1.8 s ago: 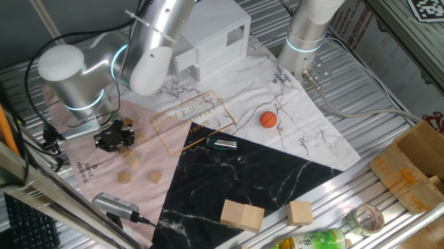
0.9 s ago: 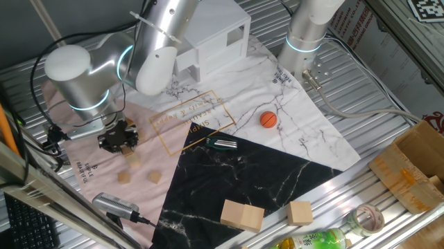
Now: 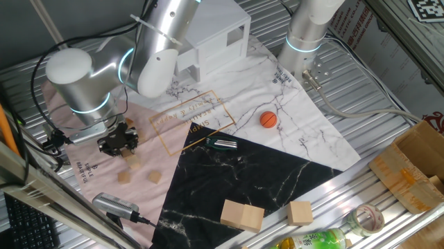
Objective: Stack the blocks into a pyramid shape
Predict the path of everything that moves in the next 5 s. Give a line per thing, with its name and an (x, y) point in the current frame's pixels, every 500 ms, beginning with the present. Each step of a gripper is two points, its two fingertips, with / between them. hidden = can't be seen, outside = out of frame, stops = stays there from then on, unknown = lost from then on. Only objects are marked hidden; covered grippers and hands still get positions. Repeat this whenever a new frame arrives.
gripper: (132, 153)/(124, 156) (134, 152)/(127, 155) (134, 153)/(127, 156) (134, 153)/(127, 156) (134, 154)/(127, 157) (134, 154)/(127, 157) (137, 153)/(123, 160) (140, 151)/(123, 159) (142, 150)/(125, 157) (142, 145)/(127, 151) (142, 144)/(129, 149)

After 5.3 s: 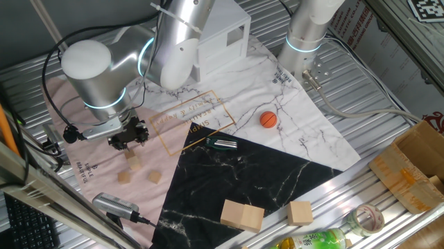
gripper: (142, 144)/(129, 149) (142, 144)/(129, 149) (142, 144)/(129, 149) (141, 139)/(130, 143) (143, 135)/(131, 139) stops

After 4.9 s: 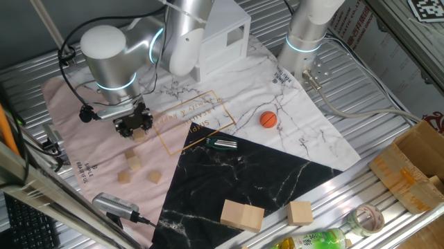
small wooden cube: (139, 136) (139, 136) (139, 136) (139, 136) (138, 136) (135, 136) (132, 136) (130, 139) (129, 141) (128, 143) (127, 144)
gripper: (145, 134)/(134, 138) (145, 134)/(134, 138) (145, 134)/(134, 138) (145, 134)/(134, 138) (143, 135)/(135, 138) (142, 135)/(134, 138) (136, 136)/(129, 139) (135, 138)/(128, 141) (133, 140)/(126, 143) stops

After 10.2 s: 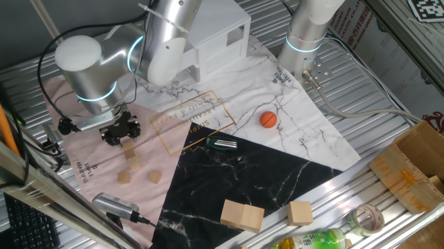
gripper: (134, 141)/(123, 146) (132, 140)/(121, 145) (128, 140)/(117, 144) (129, 137)/(118, 141) (131, 132)/(119, 136) (129, 134)/(119, 137) (126, 134)/(120, 136) (125, 135)/(119, 136) stops

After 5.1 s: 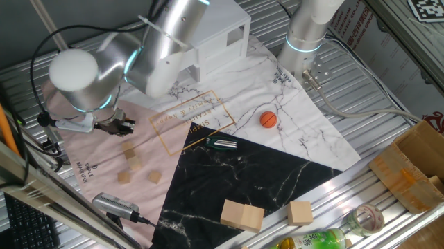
gripper: (122, 134)/(122, 134) (121, 134)/(121, 134) (121, 135)/(121, 135) (122, 132)/(122, 132) (126, 125)/(126, 125) (126, 122)/(126, 122) (126, 122)/(126, 122) (127, 120)/(127, 120) (130, 122)/(124, 119) (134, 123)/(119, 117) (135, 124)/(121, 117)

